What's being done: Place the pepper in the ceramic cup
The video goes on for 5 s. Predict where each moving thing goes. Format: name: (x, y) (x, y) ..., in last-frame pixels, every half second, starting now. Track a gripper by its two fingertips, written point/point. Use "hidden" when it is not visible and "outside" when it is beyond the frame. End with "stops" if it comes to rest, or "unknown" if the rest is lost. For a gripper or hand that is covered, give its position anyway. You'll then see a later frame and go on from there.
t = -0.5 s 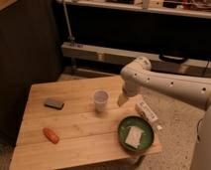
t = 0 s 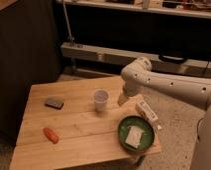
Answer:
robot's right gripper: (120, 103)/(137, 92) (120, 103)/(137, 92) (120, 103)/(137, 92) (119, 103)/(136, 92) (117, 103)/(133, 91) (114, 104)/(130, 91) (110, 105)/(125, 90) (107, 106)/(121, 91) (103, 106)/(116, 90) (101, 106)/(114, 89) (99, 106)/(112, 89)

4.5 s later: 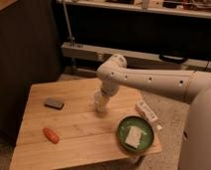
robot's right gripper: (101, 106)/(114, 89) (99, 106)/(112, 89) (98, 106)/(110, 89) (97, 107)/(109, 89) (96, 108)/(108, 88) (92, 109)/(103, 89) (93, 109)/(103, 85) (93, 110)/(100, 85) (92, 110)/(99, 85) (92, 110)/(97, 84) (91, 111)/(95, 85)

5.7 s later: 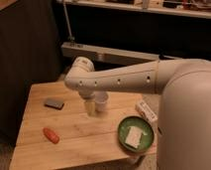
robot's right gripper: (91, 112)/(92, 85) (85, 116)/(87, 90) (78, 120)/(78, 95) (69, 128)/(69, 104) (70, 126)/(69, 102) (65, 134)/(65, 108) (63, 138)/(62, 112) (62, 139)/(61, 113) (60, 140)/(60, 114) (59, 141)/(59, 114) (58, 141)/(58, 115)

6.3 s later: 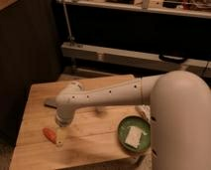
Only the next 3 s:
robot's right gripper: (58, 142)/(59, 114) (57, 142)/(58, 115) (57, 144)/(56, 116) (57, 146)/(55, 118) (55, 148)/(55, 120) (54, 149)/(55, 121) (55, 150)/(56, 122)

